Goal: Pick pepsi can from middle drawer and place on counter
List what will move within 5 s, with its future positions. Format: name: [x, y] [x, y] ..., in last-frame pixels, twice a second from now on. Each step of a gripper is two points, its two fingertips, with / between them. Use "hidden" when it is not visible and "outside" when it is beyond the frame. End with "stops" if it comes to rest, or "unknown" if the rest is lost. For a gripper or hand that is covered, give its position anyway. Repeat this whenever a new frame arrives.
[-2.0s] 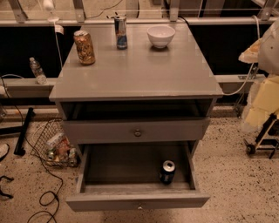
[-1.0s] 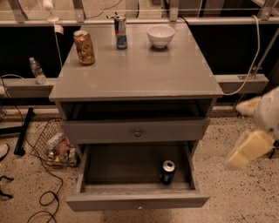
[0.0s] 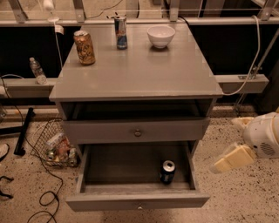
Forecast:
robot gripper: [211, 169]/[232, 121] [197, 174]/[218, 131] [182, 178]/[204, 141] [172, 182]/[194, 150] [172, 184]/[193, 153] [172, 183]/[192, 153] [171, 183]/[188, 153] [167, 183]/[182, 153] [163, 183]/[176, 152] [162, 183]/[174, 152] [162, 185]/[173, 154]

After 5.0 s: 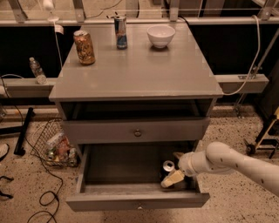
blue Pepsi can: [167, 172] [167, 172] [167, 173] [170, 168] [174, 163] [175, 160] [174, 155] [174, 148] [174, 142] [178, 128] [182, 110]
robot gripper: [162, 185]/[173, 154] [161, 179]/[170, 159] [161, 176]/[170, 161] [166, 172]/[173, 157] [171, 167]/[177, 151] [172, 164]/[177, 147] [172, 161]/[175, 142] [172, 154]/[173, 134] [173, 149]/[173, 127] [177, 136]/[176, 113] [181, 118]/[179, 94]

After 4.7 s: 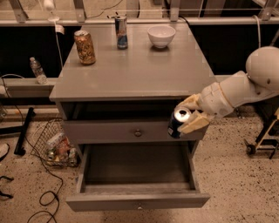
blue Pepsi can: [179, 122] [183, 104] [183, 89] [181, 75] [177, 66] [174, 64] [172, 64] [171, 65] [170, 65] [168, 65] [167, 66]
robot gripper: [178, 130]/[177, 107] [182, 112]/[180, 88] [183, 95]/[180, 71] [181, 80]/[178, 56] [175, 71]/[174, 47] [170, 66]/[172, 44] [167, 65]/[171, 44] [165, 64]/[171, 45] [164, 64]/[171, 46] [163, 64]/[170, 46] [163, 67]/[169, 46]

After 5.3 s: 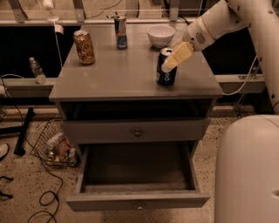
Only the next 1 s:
robot gripper: [163, 69]/[169, 45] [173, 70]/[182, 44] [204, 72]/[218, 42]

